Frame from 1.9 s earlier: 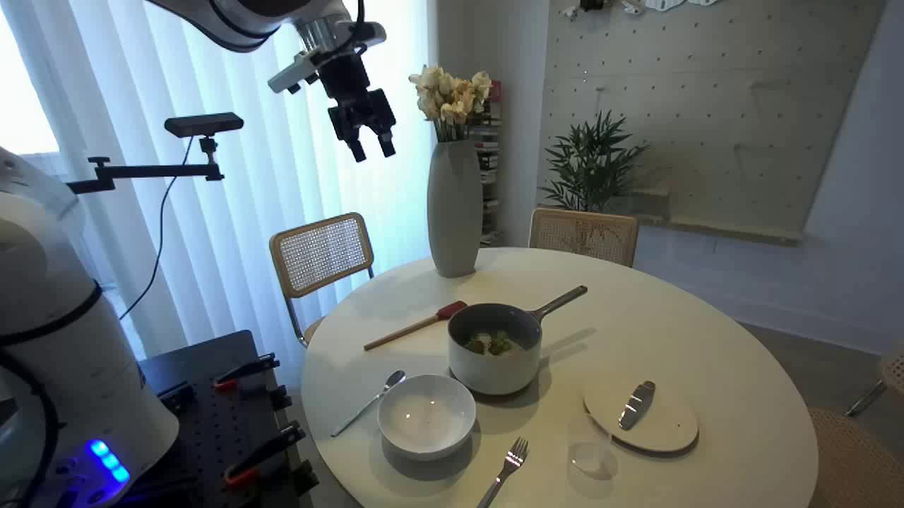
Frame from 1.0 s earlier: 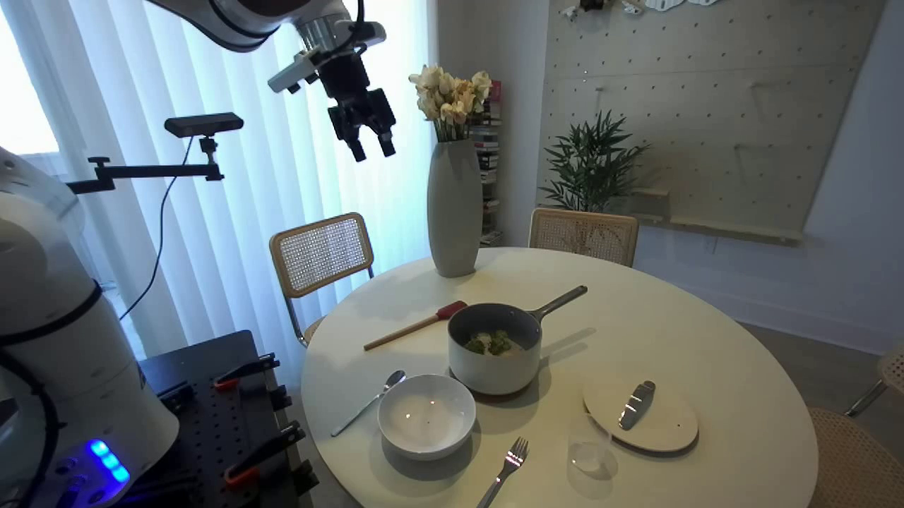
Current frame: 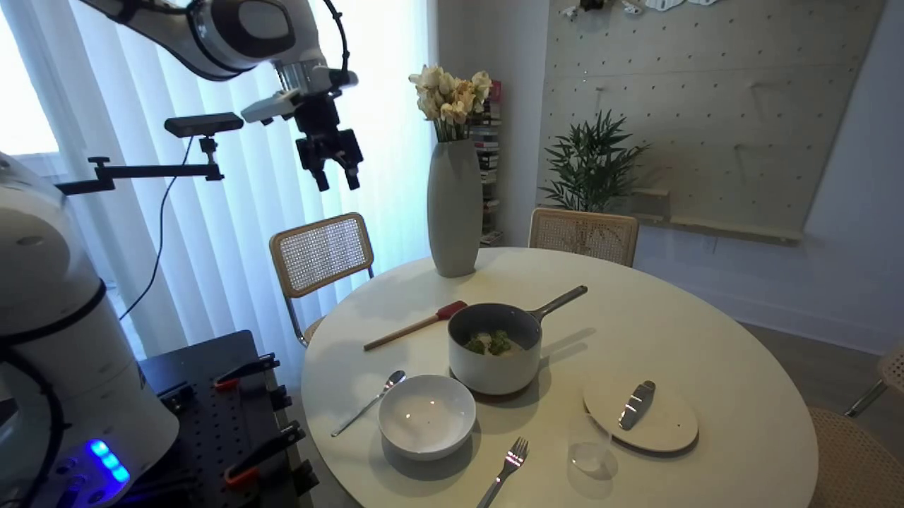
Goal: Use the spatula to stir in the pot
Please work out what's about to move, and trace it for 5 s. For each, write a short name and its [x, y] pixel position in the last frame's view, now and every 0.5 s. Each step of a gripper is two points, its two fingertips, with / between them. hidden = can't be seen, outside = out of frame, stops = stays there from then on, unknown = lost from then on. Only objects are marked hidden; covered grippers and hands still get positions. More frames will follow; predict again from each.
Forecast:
gripper: [356, 189]/[327, 190] [341, 226]/[316, 220] [345, 252]/[325, 243] [351, 268]/[335, 258] [364, 288]/[349, 277] [374, 314]/[359, 301] [383, 323]/[367, 310] [386, 332]/[372, 319] [388, 341]/[375, 325] [389, 347]/[377, 332] [388, 344]/[383, 338]

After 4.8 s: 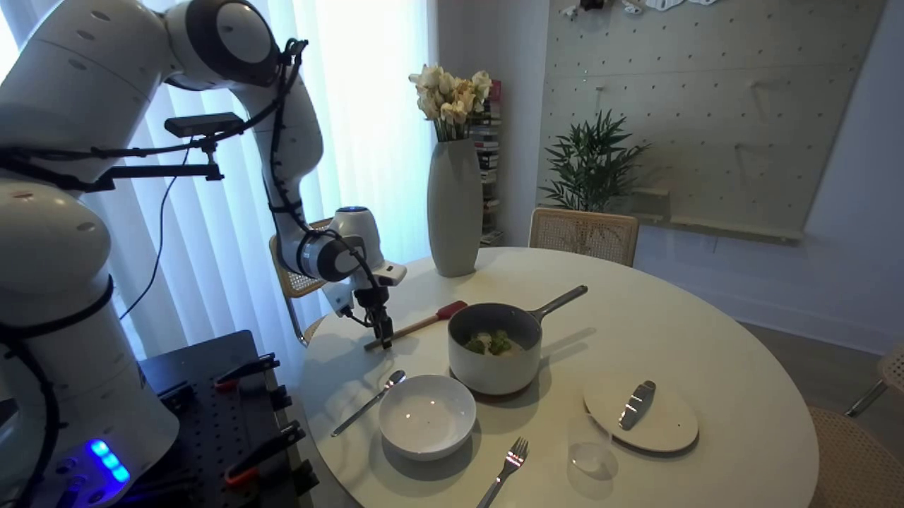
red spatula with wooden handle: [421, 323] [422, 324] [423, 321] [424, 296] [420, 268] [415, 244] [417, 240] [418, 237] [414, 262] [412, 288] [417, 310]
gripper: [389, 346]/[381, 336] [387, 342]/[385, 339] [386, 339]/[383, 336] [391, 312]/[388, 310] [389, 282]/[385, 281] [386, 252]/[381, 251] [389, 236]/[383, 237] [381, 235]/[375, 236] [373, 248]/[367, 248] [372, 280]/[366, 279] [378, 300]/[371, 298]

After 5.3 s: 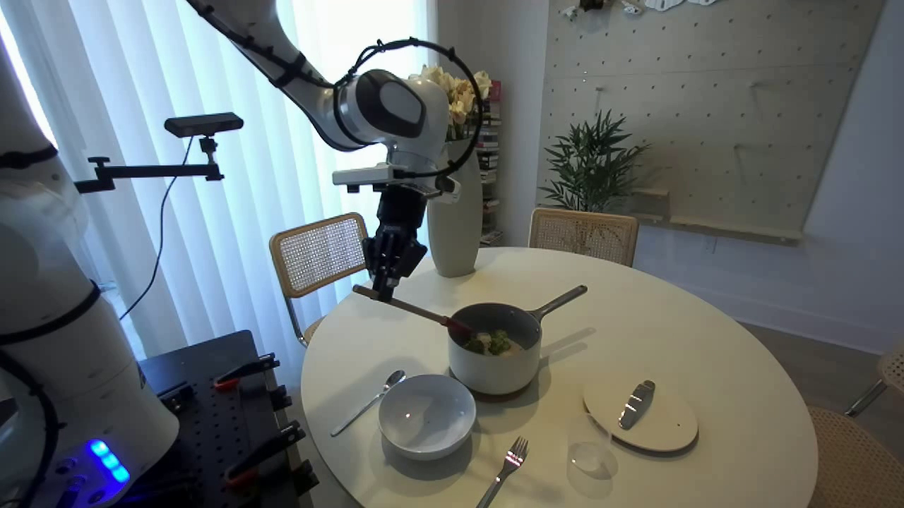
red spatula with wooden handle: [424, 313] [436, 319] [448, 322] [455, 324] [462, 326] [464, 328] [480, 330] [470, 339] [459, 333] [459, 327] [466, 325]
gripper: [386, 302]/[380, 301] [399, 311]/[393, 310] [412, 316]/[406, 315] [425, 319]/[419, 317] [425, 319]/[419, 318] [426, 321]/[420, 319] [446, 324]/[440, 322] [448, 334]/[442, 332] [438, 316]/[431, 314] [437, 306]/[430, 303] [447, 304]/[441, 301]

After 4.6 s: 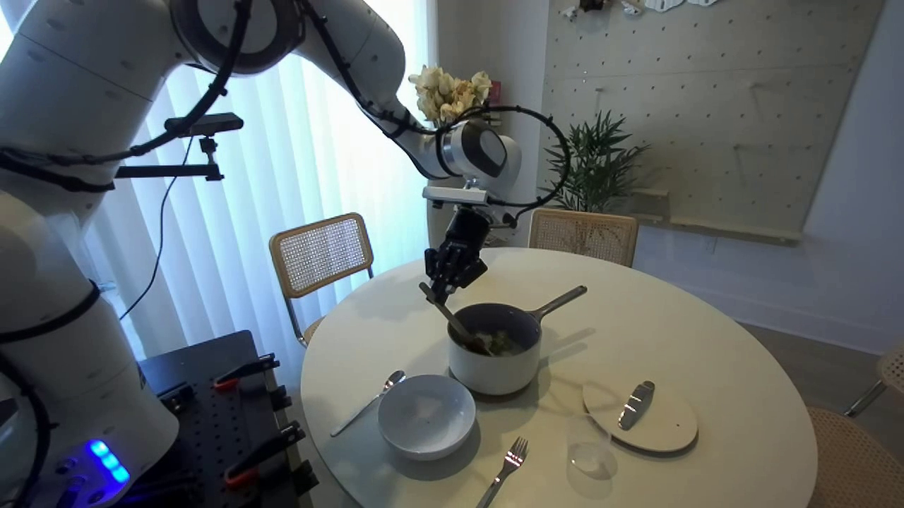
red spatula with wooden handle: [459, 326] [468, 325] [476, 323] [479, 325] [464, 321] [462, 317] [474, 318] [471, 318] [463, 318] [459, 311] [466, 306]
gripper: [439, 305]/[433, 303] [448, 303]/[442, 301] [459, 304]/[452, 302] [467, 312]/[460, 309] [446, 301]/[440, 299] [442, 294]/[436, 292] [456, 300]/[450, 299] [459, 308]/[454, 306] [446, 300]/[440, 299] [442, 292]/[437, 290] [446, 284]/[441, 282]

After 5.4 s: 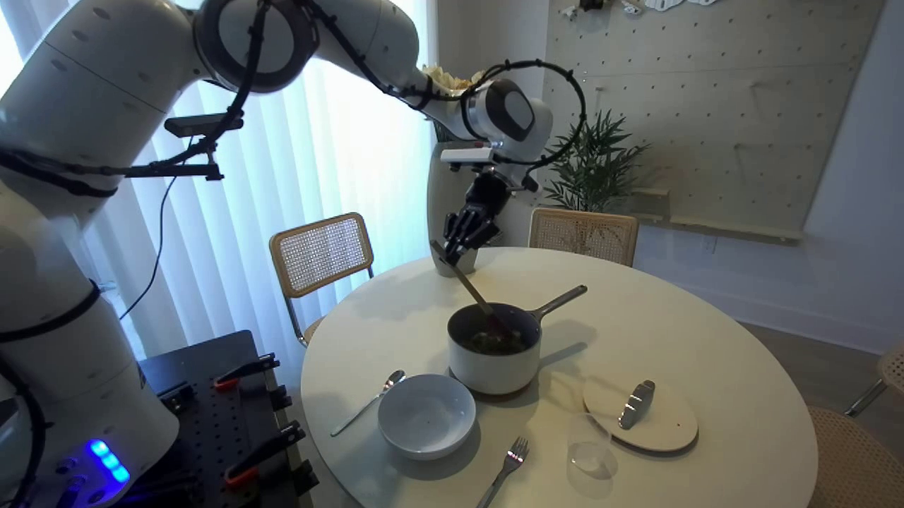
red spatula with wooden handle: [470, 289] [476, 267] [475, 244] [440, 228] [407, 224] [398, 238] [399, 258] [402, 275] [411, 288] [413, 298] [418, 295]
gripper: [451, 265]/[445, 263] [447, 238]/[442, 237] [445, 225]/[439, 224] [411, 213]/[406, 212] [375, 213]/[370, 212] [376, 243]/[370, 242] [379, 264]/[374, 263] [382, 283]/[377, 281] [386, 301]/[381, 299] [385, 313]/[381, 311] [391, 312]/[387, 310]

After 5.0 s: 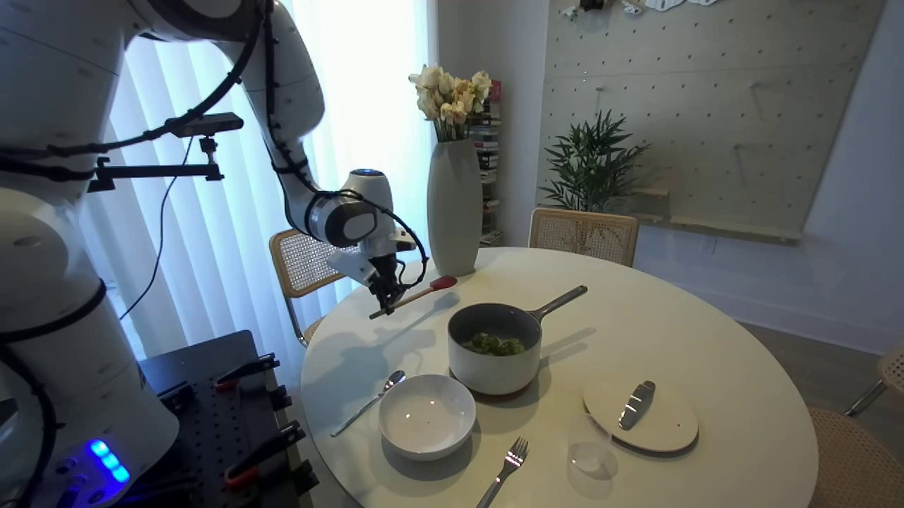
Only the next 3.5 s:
red spatula with wooden handle: [418, 295] [419, 299] [412, 316] stops
gripper: [391, 312]/[387, 310] [393, 315]/[388, 313] [384, 333]/[380, 331] [382, 336]/[378, 334] [383, 336]/[379, 334] [390, 339]/[375, 329] [398, 327]/[378, 315] [405, 281]/[384, 269]

